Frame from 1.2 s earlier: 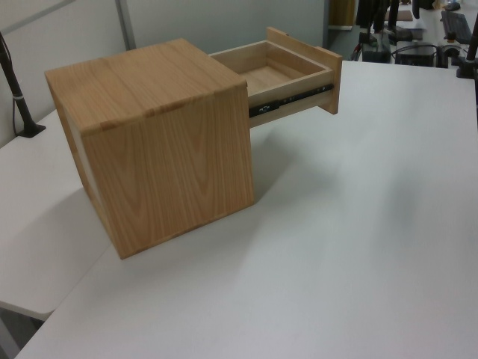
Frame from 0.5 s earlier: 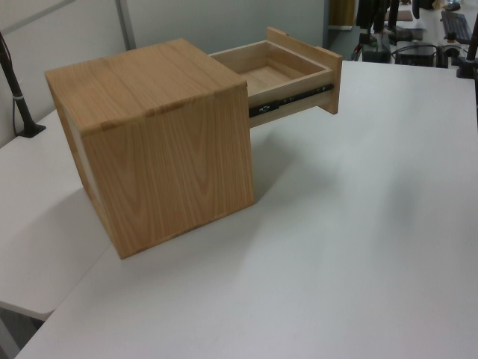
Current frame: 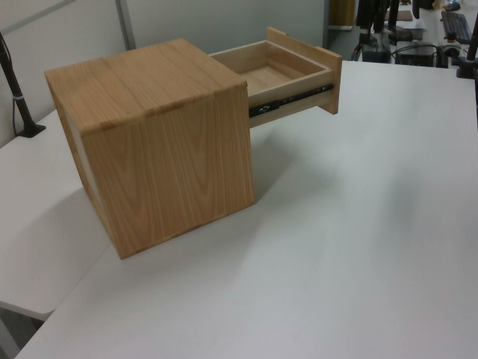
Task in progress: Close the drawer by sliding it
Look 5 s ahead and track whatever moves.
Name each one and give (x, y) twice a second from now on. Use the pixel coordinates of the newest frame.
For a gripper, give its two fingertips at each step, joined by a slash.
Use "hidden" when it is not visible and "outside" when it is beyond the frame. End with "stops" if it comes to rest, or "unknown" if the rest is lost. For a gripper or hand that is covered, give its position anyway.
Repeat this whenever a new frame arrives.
wooden drawer: (272, 79) (272, 79) (272, 79) (272, 79) (272, 79) (272, 79) (270, 80) (263, 82) (242, 87) (214, 94) (194, 100)
gripper: (377, 31)/(364, 43) (377, 31)/(364, 44) (373, 32)/(372, 46) (373, 33)/(378, 45) (356, 36)/(353, 38) (327, 51)/(327, 51) (318, 62)/(318, 62) (302, 65)/(302, 65) (284, 70)/(283, 70) (259, 76)/(258, 76) (238, 81)/(238, 81)

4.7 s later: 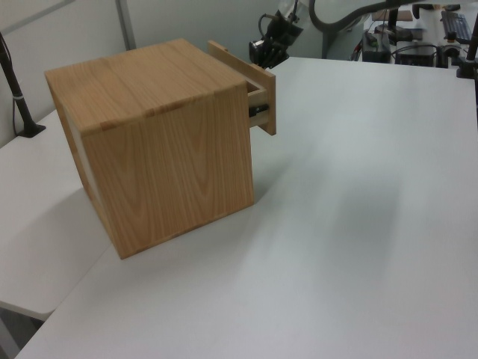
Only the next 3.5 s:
wooden drawer: (207, 96) (186, 102) hidden hidden hidden hidden hidden hidden
gripper: (251, 78)/(251, 78) (232, 84)/(232, 84) (222, 85)/(222, 85) (230, 84)/(230, 84) (279, 71)/(278, 71) (332, 57)/(332, 57) (359, 59)/(359, 59) (363, 53)/(360, 56)

